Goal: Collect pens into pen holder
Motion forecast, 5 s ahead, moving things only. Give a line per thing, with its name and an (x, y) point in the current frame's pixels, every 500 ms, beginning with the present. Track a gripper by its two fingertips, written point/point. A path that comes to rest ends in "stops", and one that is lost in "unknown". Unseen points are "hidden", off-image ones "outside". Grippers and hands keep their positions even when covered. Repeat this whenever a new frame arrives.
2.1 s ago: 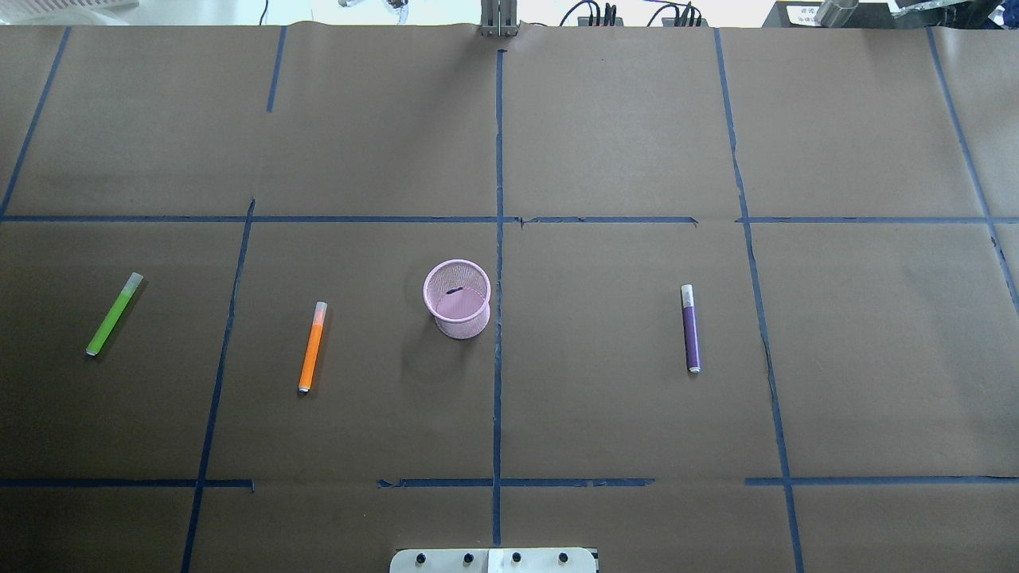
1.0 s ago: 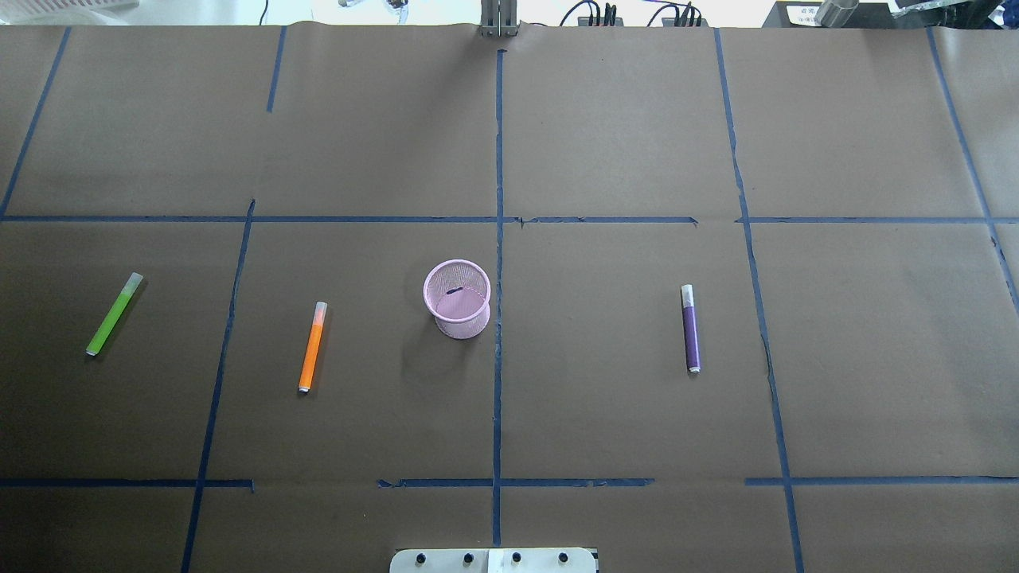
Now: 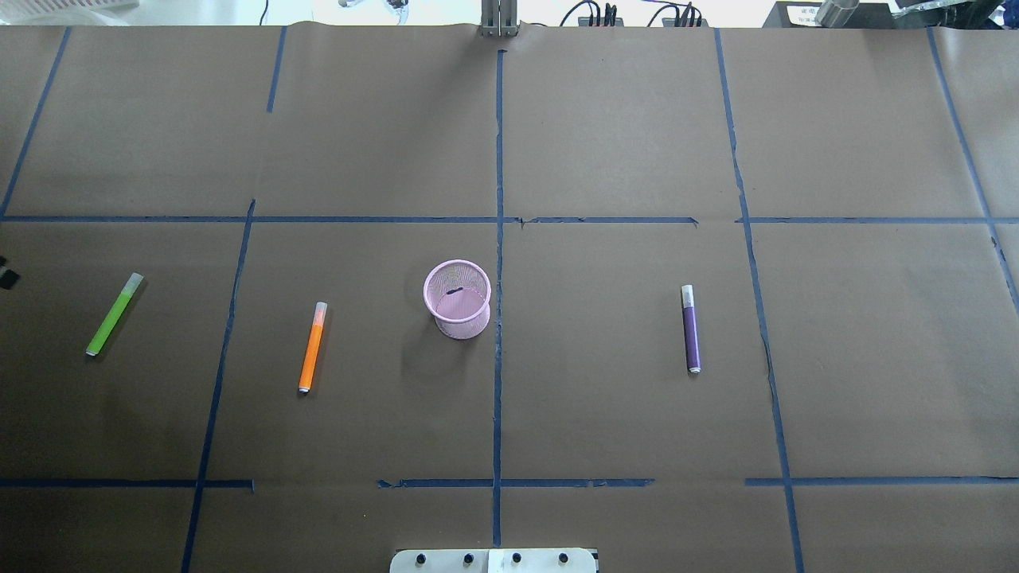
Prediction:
green pen: (115, 314) (115, 314) (115, 314) (118, 309) (122, 305) (135, 291) (202, 219) (270, 153) (359, 182) (448, 211) (460, 248)
robot's left gripper: outside/(10, 285) (61, 273)/(108, 298) (88, 285)/(130, 308) (101, 303)/(134, 321) (115, 314)/(123, 318) (127, 294)/(135, 299) (180, 225)/(190, 229) (269, 146)/(279, 149) (375, 154)/(386, 157) (444, 211)/(455, 214) (456, 241)/(467, 244)

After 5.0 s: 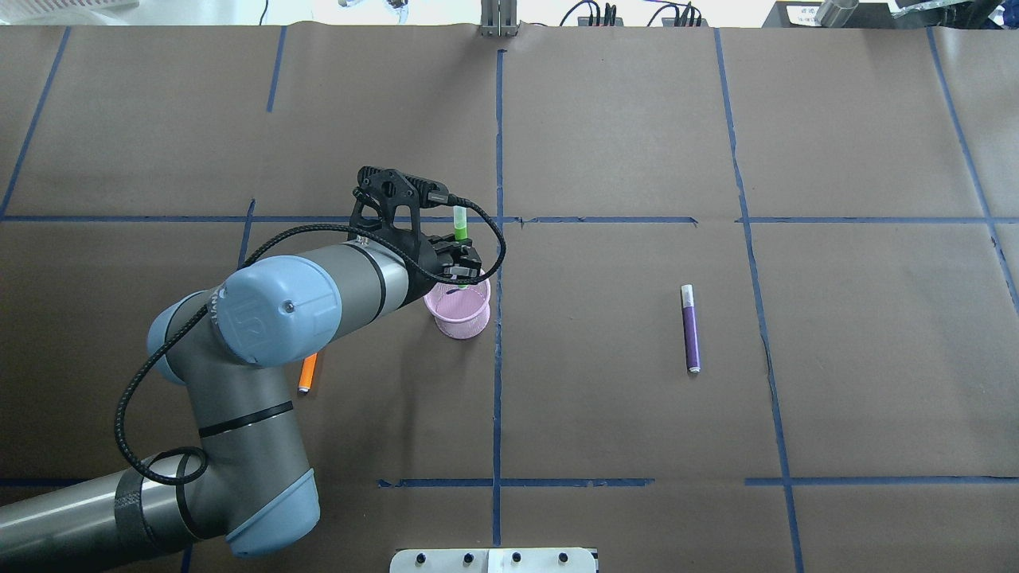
green pen: (460, 250) (460, 259) (456, 294) stops
robot's left gripper: (456, 242)/(467, 245) (452, 249)/(469, 254) (432, 246)/(486, 261) (393, 219)/(453, 235) (322, 213)/(380, 224) (304, 217)/(362, 225) (296, 210)/(355, 216) stops

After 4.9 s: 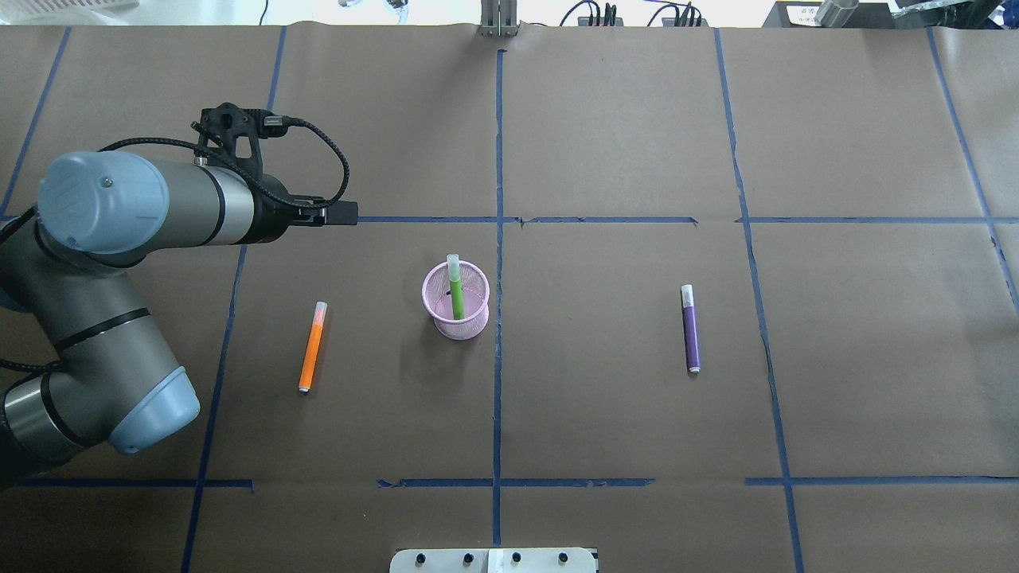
yellow pen: hidden hidden hidden (930, 186) (765, 153) (606, 162) (501, 188) (468, 237) (460, 279) (458, 293) (459, 293)
robot's left gripper: (296, 210)/(354, 214) (296, 210)/(354, 214) (289, 214)/(347, 218) (287, 215)/(345, 219) (287, 218)/(345, 222) (287, 221)/(344, 226) (290, 225)/(347, 230) (291, 225)/(348, 230) (290, 227)/(347, 231) (286, 257)/(343, 262) (279, 290)/(336, 307)
robot's right gripper: outside outside outside (943, 191)/(950, 186) (753, 147)/(762, 144) (594, 160)/(605, 158) (494, 188)/(505, 185) (462, 236)/(474, 233) (460, 257)/(475, 253) (445, 266)/(504, 251) (473, 228)/(535, 215)

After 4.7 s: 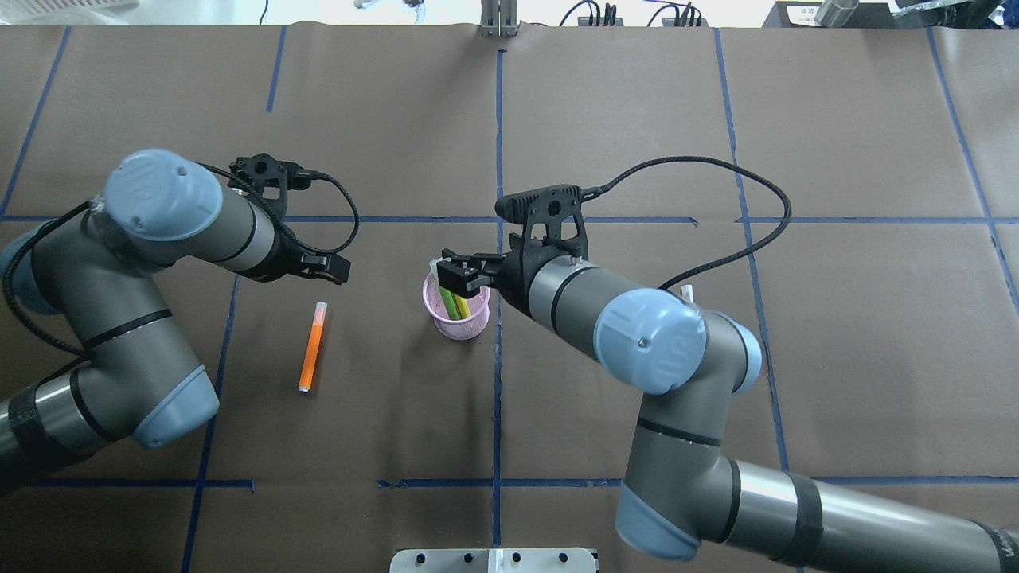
orange pen: (312, 347) (312, 347) (312, 347) (312, 347) (312, 347) (312, 347) (312, 347) (308, 344) (318, 324) (364, 262) (416, 214)
robot's left gripper: (282, 271)/(339, 280) (281, 301)/(336, 320) (282, 312)/(337, 329) (284, 311)/(338, 326) (289, 318)/(339, 331) (298, 325)/(334, 335) (302, 331)/(330, 338) (310, 333)/(320, 336) (319, 312)/(330, 315) (363, 252)/(375, 253) (415, 192)/(427, 193)
robot's right gripper: (448, 255)/(509, 240) (502, 216)/(565, 205) (581, 208)/(643, 199) (595, 212)/(656, 204) (596, 213)/(657, 205) (607, 217)/(668, 210) (607, 216)/(668, 209) (607, 216)/(668, 209) (608, 213)/(669, 206) (614, 206)/(676, 199) (624, 198)/(686, 193)

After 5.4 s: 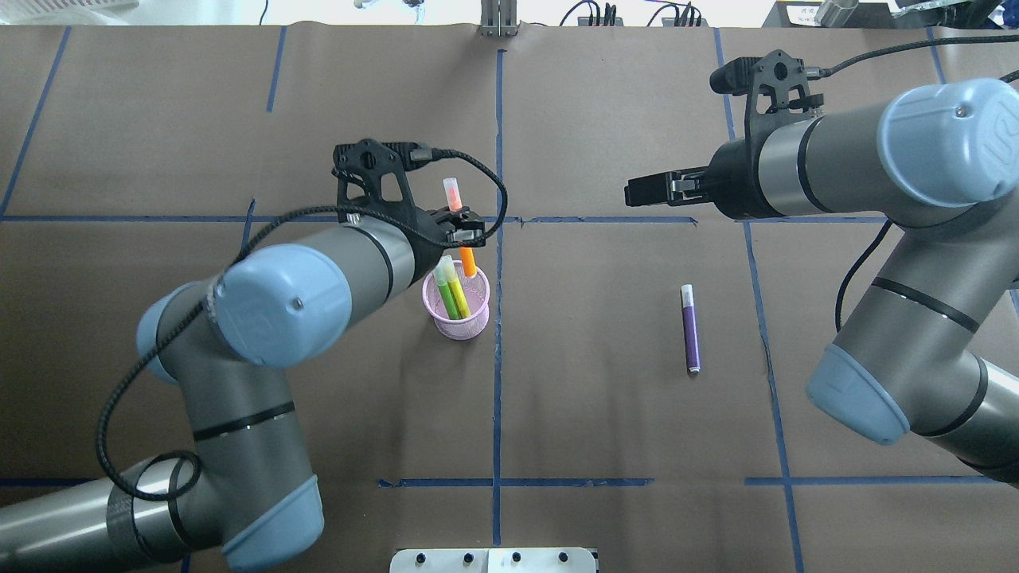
orange pen: (460, 228) (456, 254) (466, 284) (474, 298) stops
robot's left gripper: (450, 214)/(462, 214) (447, 238)/(459, 238) (441, 254)/(453, 255) (419, 259)/(475, 263) (400, 245)/(465, 248) (346, 219)/(409, 221) (323, 212)/(386, 217) (320, 212)/(384, 217) stops
robot's right gripper: (628, 197)/(690, 192) (634, 201)/(696, 196) (637, 203)/(699, 197) (646, 211)/(707, 205) (666, 238)/(727, 234) (675, 271)/(732, 264) (678, 291)/(730, 285) (666, 313)/(714, 307) (666, 322)/(709, 320) (678, 326)/(705, 325) (685, 326)/(696, 326)

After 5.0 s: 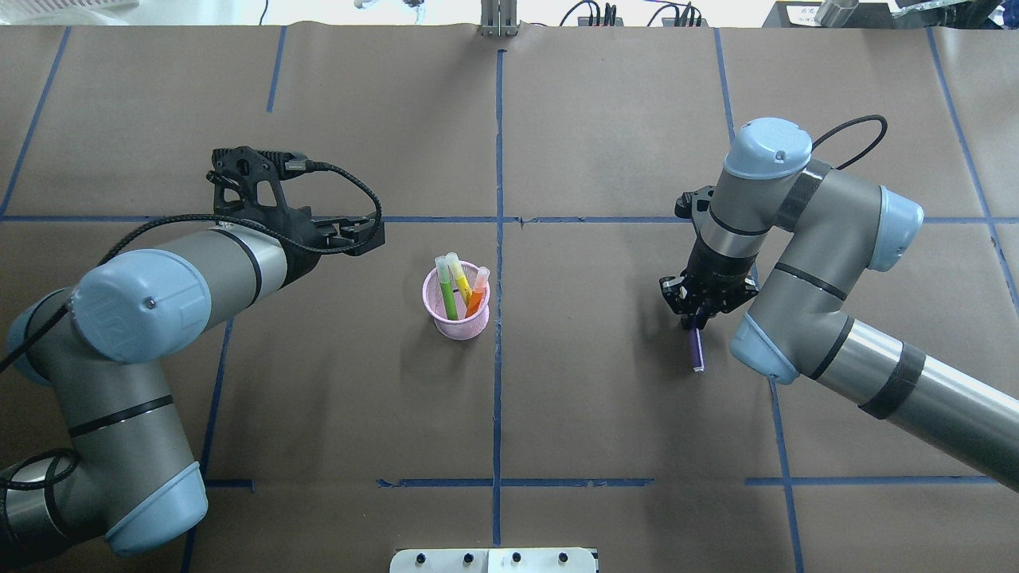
purple pen: (693, 328) (667, 308) (609, 290) (539, 278) (480, 269) (469, 275) (462, 272) (457, 272) hidden hidden (463, 298)
robot's left gripper: (313, 215)/(376, 220) (309, 216)/(372, 222) (308, 216)/(371, 222) (296, 221)/(358, 228) (281, 221)/(341, 230) (280, 221)/(340, 230) (280, 222)/(340, 231) (280, 222)/(340, 231) (269, 210)/(329, 221) (186, 172)/(245, 188) (36, 148)/(96, 171)
robot's right gripper: (685, 326)/(696, 326) (669, 312)/(679, 312) (601, 276)/(613, 276) (512, 256)/(525, 255) (475, 270)/(488, 268) (463, 271)/(476, 270) (457, 266)/(470, 265) (446, 266)/(464, 265) (421, 261)/(480, 257) (457, 233)/(526, 230) (615, 181)/(676, 178)

